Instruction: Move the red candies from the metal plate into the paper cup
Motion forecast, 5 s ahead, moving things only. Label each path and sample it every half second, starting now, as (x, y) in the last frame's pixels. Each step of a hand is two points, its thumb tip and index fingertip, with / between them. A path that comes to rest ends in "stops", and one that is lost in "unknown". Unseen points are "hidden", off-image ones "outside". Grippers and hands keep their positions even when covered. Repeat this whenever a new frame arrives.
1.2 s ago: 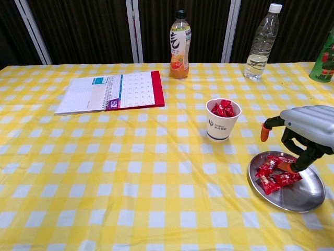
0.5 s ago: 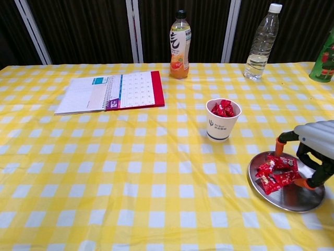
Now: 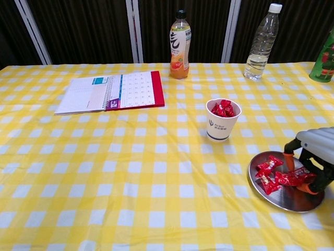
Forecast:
red wrapped candy: (303, 175) (302, 174) (296, 168) (293, 157) (292, 147) (291, 141) (274, 113) (249, 96) (230, 99) (226, 102) (226, 106)
red wrapped candy: (289, 179) (282, 174) (278, 172) (273, 168) (282, 180) stops
five-fingered robot hand: (297, 186)/(291, 170) (292, 179)/(294, 174) (287, 174)/(289, 169) (284, 162)/(286, 158) (282, 152)/(284, 149) (280, 146)/(283, 143) (263, 117)/(266, 113) (239, 98)/(242, 96) (221, 99)/(223, 97) (226, 94)/(223, 90) (236, 86)/(226, 81)

